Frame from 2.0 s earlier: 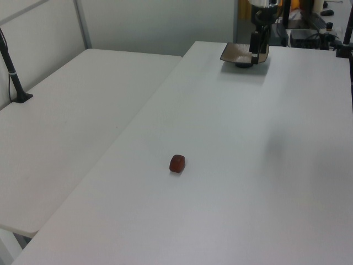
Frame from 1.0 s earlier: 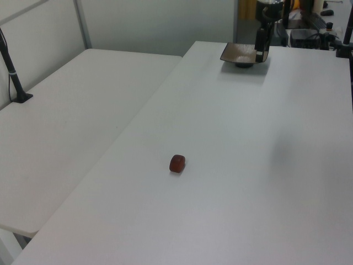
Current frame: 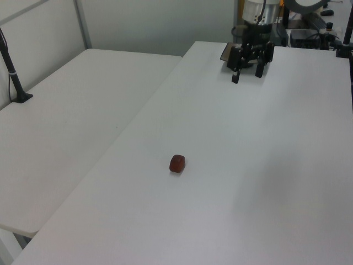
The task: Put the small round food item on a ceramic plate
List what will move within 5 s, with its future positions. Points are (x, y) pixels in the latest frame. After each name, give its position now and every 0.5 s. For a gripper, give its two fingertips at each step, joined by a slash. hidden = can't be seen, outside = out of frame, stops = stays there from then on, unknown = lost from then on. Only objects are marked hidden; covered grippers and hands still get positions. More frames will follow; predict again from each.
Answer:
small round reddish-brown food item: (177, 163) (177, 163) (177, 163) (177, 163) (177, 163) (177, 163) (175, 163) (173, 161) (179, 148) (205, 124) (224, 82)
gripper: (258, 76)/(237, 82) (230, 90)/(203, 82) (215, 111)/(188, 101) (202, 132)/(176, 124) (193, 151)/(167, 144) (189, 165)/(164, 159) (180, 167)/(169, 164) (176, 163)/(170, 162) (181, 151)/(176, 151) (208, 127)/(204, 129) (230, 78)/(228, 80)

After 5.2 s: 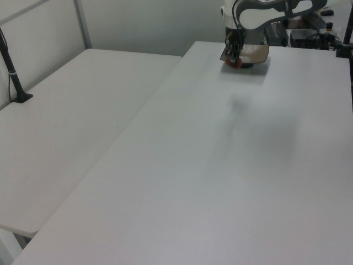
small round reddish-brown food item: (234, 62) (236, 45) (239, 42) (239, 49) (238, 55) stops
gripper: (237, 61)/(235, 64) (242, 42)/(239, 44) (241, 42)/(238, 42) (247, 47)/(235, 46) (248, 50)/(233, 49) (256, 53)/(241, 56) (265, 48)/(252, 53) (272, 49)/(262, 57) (284, 55)/(281, 68) (278, 57)/(273, 69) (274, 60)/(269, 71)

